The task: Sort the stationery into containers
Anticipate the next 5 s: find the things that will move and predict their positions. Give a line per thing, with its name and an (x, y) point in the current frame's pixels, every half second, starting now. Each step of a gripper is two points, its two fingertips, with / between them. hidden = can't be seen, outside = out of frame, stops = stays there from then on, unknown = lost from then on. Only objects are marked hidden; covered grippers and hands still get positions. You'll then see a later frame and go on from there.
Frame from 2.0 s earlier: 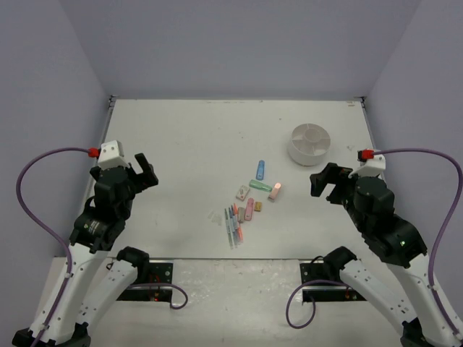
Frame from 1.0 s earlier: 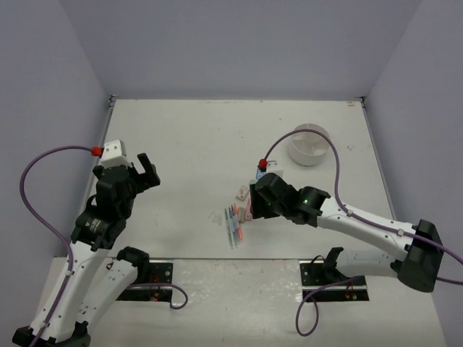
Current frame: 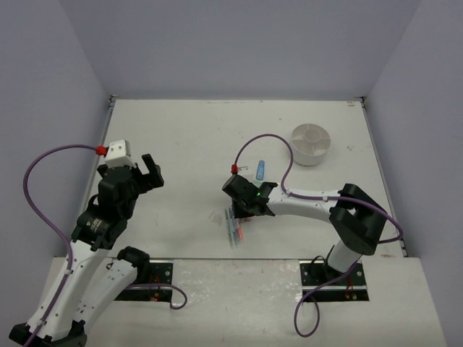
orange pen: (238, 223) (233, 224) (230, 225) (229, 225) (232, 224) (232, 224) (235, 223) (245, 202) (259, 205) stops
blue pen: (233, 228) (227, 228) stops
robot's left gripper: (130, 173)/(158, 167) (130, 173)/(158, 167) (130, 173)/(158, 167) (130, 173)/(158, 167) (130, 173)/(159, 167) (131, 173)/(159, 167) (131, 173)/(160, 167) (147, 175)/(174, 171) (179, 194)/(201, 192) (197, 202)/(205, 203) (205, 205)/(210, 206)
robot's right gripper: (236, 213)/(241, 212) (237, 214)/(241, 214) (232, 214)/(235, 213) (229, 221)/(232, 220) (230, 222)/(232, 222) (231, 222)/(233, 221) (232, 221)/(233, 221) (239, 196)/(241, 196) (260, 203)/(261, 202) (260, 206)/(261, 206) (259, 207)/(261, 207)

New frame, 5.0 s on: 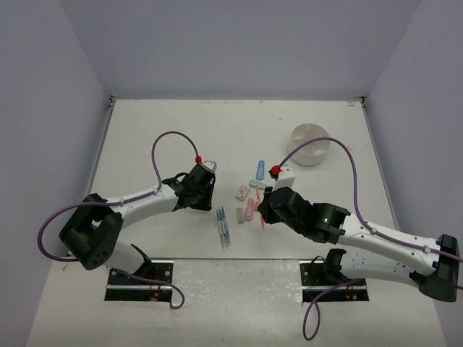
orange pen: (260, 208) (260, 209) (260, 210) (260, 210) (250, 214) (241, 219) (241, 216) (240, 215) (241, 213) (239, 210) (234, 204)
clear pen cap: (211, 215) (211, 215) (211, 215) (211, 213) (217, 188) (227, 178) (233, 182) (235, 184) (236, 185) (236, 185) (233, 180)
robot's left gripper: (205, 205)/(210, 206) (207, 207)/(210, 208) (206, 208)/(209, 209) (206, 206)/(207, 207) (211, 187)/(212, 187) (231, 170)/(231, 170) (233, 176)/(233, 176) (235, 176)/(235, 176) (235, 177)/(235, 177) (235, 178)/(235, 178) (232, 175)/(232, 175)
robot's right gripper: (259, 207)/(261, 207) (259, 207)/(261, 207) (259, 208)/(261, 207) (260, 208)/(261, 208) (251, 213)/(252, 213) (235, 218)/(236, 218) (239, 216)/(240, 215) (240, 215)/(240, 214) (240, 212)/(241, 211) (239, 208)/(240, 208) (233, 201)/(234, 200)

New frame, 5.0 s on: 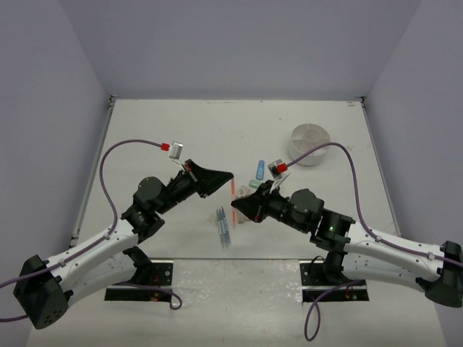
orange pen: (234, 204) (232, 196) (230, 197) (229, 198) (230, 197) (232, 194) (233, 185) (230, 184) (227, 173) hidden hidden
clear pen cap: (233, 180) (229, 173) (228, 173) (227, 174) (227, 174) (228, 172) (224, 164) hidden hidden hidden hidden
robot's left gripper: (232, 175)/(232, 175) (232, 178)/(233, 178) (233, 180)/(233, 180) (226, 172)/(231, 179) (233, 167)/(235, 169) (235, 170)/(235, 171) (230, 161)/(230, 161) (230, 161)/(230, 162) (230, 149)/(235, 152) (180, 123)/(209, 124) (172, 174)/(199, 181)
robot's right gripper: (233, 201)/(234, 200) (231, 195)/(232, 195) (216, 199)/(219, 196) (215, 202)/(216, 201) (216, 203)/(217, 202) (219, 197)/(220, 196) (221, 186)/(222, 185) (217, 183)/(218, 182) (215, 172)/(216, 172) (257, 144)/(259, 144) (325, 113)/(327, 113)

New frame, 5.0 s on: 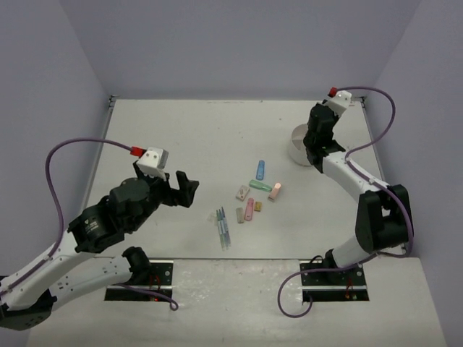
dark purple pen: (226, 226) (226, 226) (226, 226) (226, 226) (226, 226) (226, 226) (227, 226) (228, 226) (228, 225) (232, 218) (245, 202)
robot's left gripper: (170, 174)/(197, 181) (174, 182)/(200, 191) (172, 181)/(198, 190) (138, 179)/(168, 175) (148, 179)/(177, 178) (150, 179)/(179, 178) (152, 178)/(180, 178) (152, 179)/(181, 179) (152, 179)/(181, 179) (155, 179)/(183, 180) (181, 193)/(200, 195)
robot's right gripper: (324, 112)/(326, 113) (320, 111)/(323, 113) (309, 111)/(327, 118) (243, 143)/(261, 143) (228, 212)/(231, 211) (223, 224)/(226, 223) (226, 224)/(228, 223) (227, 225)/(229, 224) (228, 224)/(230, 223) (232, 220)/(232, 220) (251, 197)/(251, 197)

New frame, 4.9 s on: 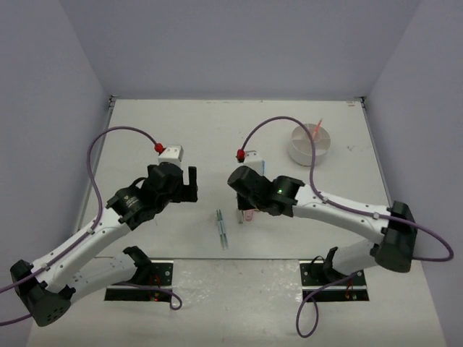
dark purple pen: (240, 200) (259, 207) (260, 210) (260, 210) (260, 211) (259, 211) (257, 212) (249, 218) (234, 222) (229, 221) (228, 222)
clear pen cap: (212, 218) (212, 218) (212, 218) (212, 218) (212, 218) (212, 218) (212, 218) (212, 204) (214, 187) (219, 190) (219, 190)
robot's left gripper: (170, 186)/(196, 187) (197, 208)/(205, 210) (206, 209)/(212, 210) (206, 212)/(210, 213) (207, 213)/(210, 213) (207, 215)/(209, 215) (207, 214)/(208, 214) (207, 200)/(208, 200) (214, 189)/(215, 189) (219, 192)/(219, 192) (218, 190)/(219, 190)
robot's right gripper: (240, 199)/(241, 199) (261, 206)/(261, 206) (260, 209)/(260, 209) (260, 209)/(260, 209) (259, 210)/(259, 210) (259, 210)/(259, 210) (257, 210)/(257, 210) (250, 216)/(250, 216) (233, 220)/(233, 220) (228, 221)/(228, 221) (227, 224)/(227, 224)

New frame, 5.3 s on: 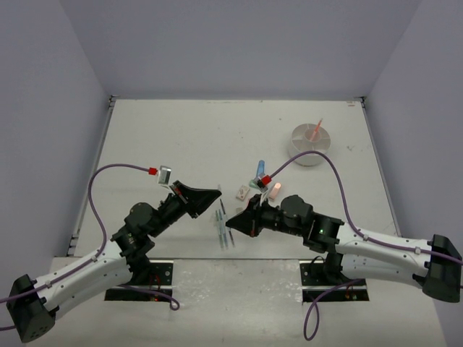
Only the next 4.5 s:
dark purple pen: (227, 223) (227, 220) (226, 218) (223, 214) (219, 209) (218, 207) (218, 205) (215, 204) (216, 206) (219, 205)
clear pen cap: (219, 189) (220, 190) (220, 190) (220, 189) (219, 187) (220, 186) (217, 183) stops
robot's left gripper: (219, 190)/(219, 191) (220, 191)/(220, 191) (220, 192)/(221, 193) (219, 190)/(219, 190) (219, 188)/(220, 189) (221, 191)/(223, 193) (221, 193)/(221, 194) (209, 184)/(218, 194) (210, 176)/(215, 179) (217, 181)/(217, 181)
robot's right gripper: (227, 223)/(227, 222) (226, 220)/(227, 220) (227, 218)/(227, 217) (222, 210)/(222, 210) (218, 208)/(218, 208) (218, 206)/(219, 206) (214, 209)/(217, 206) (208, 208)/(208, 208) (210, 213)/(210, 212) (213, 209)/(214, 208)

